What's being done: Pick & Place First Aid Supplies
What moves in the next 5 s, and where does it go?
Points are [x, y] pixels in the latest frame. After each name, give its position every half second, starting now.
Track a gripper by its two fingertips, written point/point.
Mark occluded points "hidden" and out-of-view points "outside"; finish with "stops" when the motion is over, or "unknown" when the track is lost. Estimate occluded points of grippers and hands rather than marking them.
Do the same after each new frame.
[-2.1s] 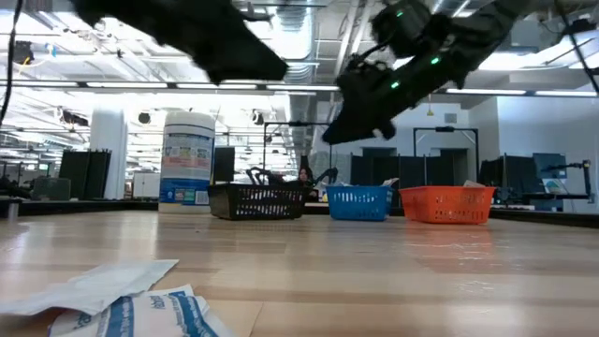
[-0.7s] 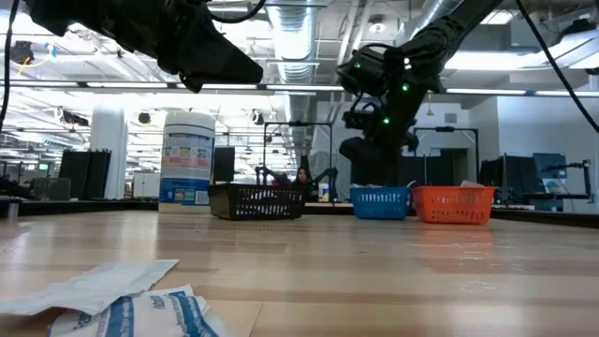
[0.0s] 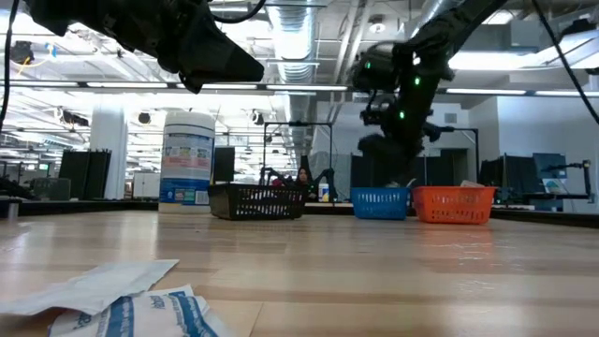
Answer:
blue plastic basket: [380, 203] [380, 203] [377, 204] [370, 204] [364, 203] stops
flat white packet: [92, 286] [92, 286] [92, 286] [92, 286] [92, 286] [92, 286] [87, 283] [207, 184] [313, 118] [335, 159] hidden
left gripper: [260, 75]/[263, 69] [261, 73]/[263, 67] [261, 73]/[263, 67] [265, 70]/[265, 60] [269, 68]/[267, 52] [187, 190]/[217, 187] [153, 261]/[189, 248] [243, 176]/[260, 167] [324, 113]/[328, 110] [343, 150]/[337, 149] [372, 151]/[359, 153]
right gripper: [380, 187]/[389, 188] [377, 186]/[387, 187] [373, 199]/[381, 200] [378, 139]/[386, 140] [384, 78]/[392, 80] outside outside outside outside outside outside

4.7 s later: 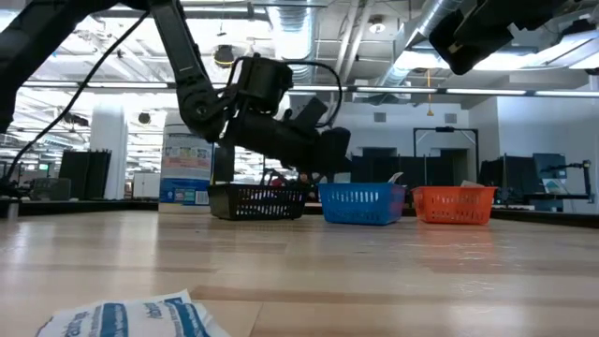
flat white packet: hidden hidden hidden hidden hidden [80, 246] [277, 168] [312, 144] [315, 145] [326, 149] [342, 156]
left gripper: [348, 168]/[335, 168] [388, 139]/[374, 142] [307, 157]/[288, 131] outside outside outside [245, 172]/[249, 169] [286, 149]/[288, 145] [288, 148]/[290, 144] [293, 150]/[295, 145] [297, 152]/[299, 146]
right gripper: outside outside outside outside outside outside [377, 40]/[384, 49] [335, 120]/[342, 134] [324, 131]/[332, 144] [342, 133]/[348, 140] [356, 138]/[362, 139]

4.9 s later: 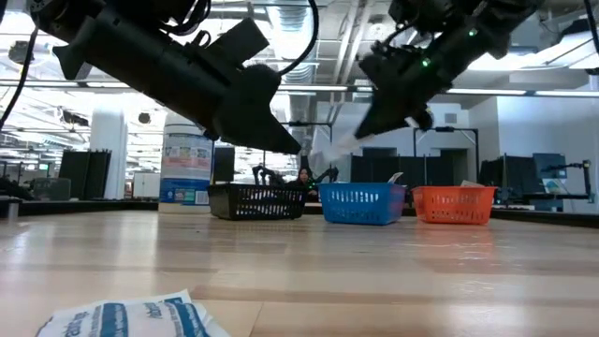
flat white packet: [335, 152] [367, 172] [378, 179] stops
blue-striped bandage packet: [132, 322] [132, 322] [132, 322] [132, 322] [130, 322] [134, 315] [203, 278] [273, 241] [328, 211] stops
left gripper: [298, 152]/[299, 146] [297, 152]/[299, 146] [283, 155]/[277, 153] [209, 151]/[209, 155] [139, 268]/[204, 258] [160, 267]/[224, 256] [213, 235]/[256, 225] [266, 203]/[288, 195] [309, 177]/[314, 170] stops
right gripper: [356, 136]/[360, 137] [358, 146]/[368, 149] [361, 112]/[372, 117] [393, 45]/[402, 51] [394, 43]/[402, 50] [391, 51]/[400, 58] [374, 91]/[386, 99] [358, 130]/[372, 140] [341, 165]/[356, 175] [324, 183]/[336, 187] [317, 193]/[327, 193]

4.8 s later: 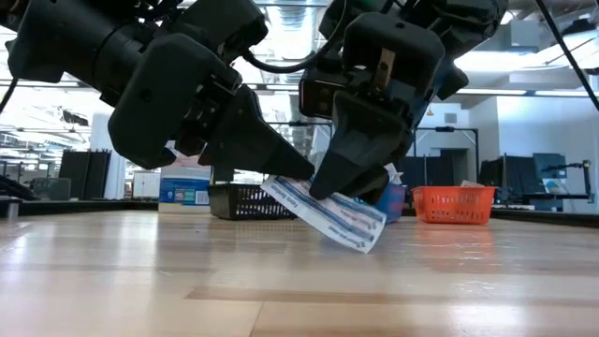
blue-striped bandage packet: [326, 211] [335, 207] [344, 203] [353, 199] [356, 195] [359, 191] [361, 188] stops
left gripper: [308, 177]/[314, 170] [311, 174]/[313, 170] [314, 170]/[312, 170] [316, 168]/[311, 170] [317, 169]/[311, 171] [318, 170]/[311, 173] stops
right gripper: [314, 194]/[324, 194] [323, 192]/[332, 192] [333, 190]/[341, 190] [343, 188]/[349, 189] [352, 185]/[359, 186] [362, 183]/[369, 183] [369, 181]/[375, 181] [372, 181]/[378, 179] [374, 180]/[380, 178] [386, 177]/[392, 175] [394, 189]/[402, 188]

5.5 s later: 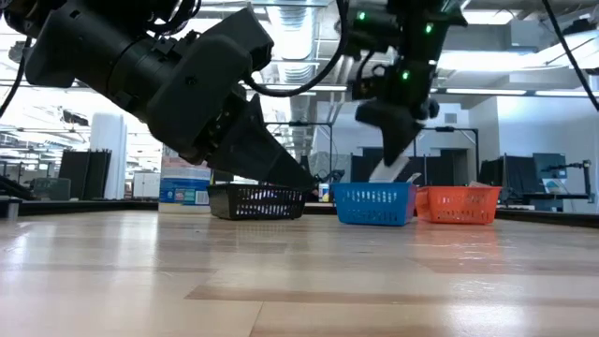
left gripper: [314, 185]/[307, 187] [314, 187]/[307, 189] [314, 187]/[307, 189] [312, 187]/[306, 189] [309, 185]/[304, 188] [308, 184]/[303, 187] [308, 184]/[303, 187] [315, 164]/[307, 168] [320, 141]/[312, 147] [321, 135]/[314, 142] [322, 133]/[315, 141]
right gripper: [387, 165]/[391, 164] [387, 157]/[392, 156] [394, 155]/[400, 155] [399, 154]/[405, 154] outside outside outside outside outside outside [485, 135]/[496, 137]

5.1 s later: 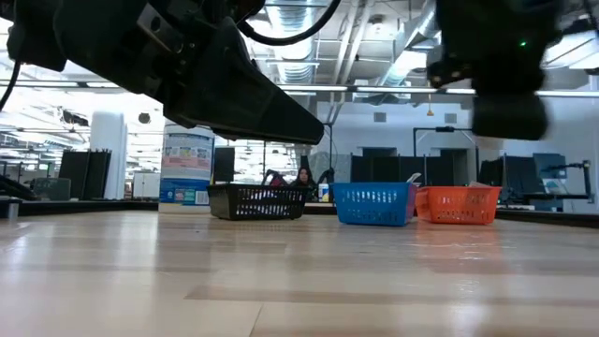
small white sachet: [489, 140] [437, 148] hidden hidden hidden hidden hidden hidden hidden hidden hidden
left gripper: [322, 133]/[315, 141] [323, 131]/[315, 139] [321, 128]/[314, 139] [264, 88]/[260, 92] [208, 49]/[207, 46] [190, 45]/[190, 39] [174, 51]/[173, 45] [165, 76]/[164, 69] stops
right gripper: [485, 135]/[496, 137] [434, 147]/[444, 148] [444, 163]/[458, 169] [436, 116]/[447, 121] [429, 68]/[437, 73] [450, 45]/[455, 49] [469, 53]/[473, 57] [473, 71]/[476, 75] [468, 79]/[472, 83] stops

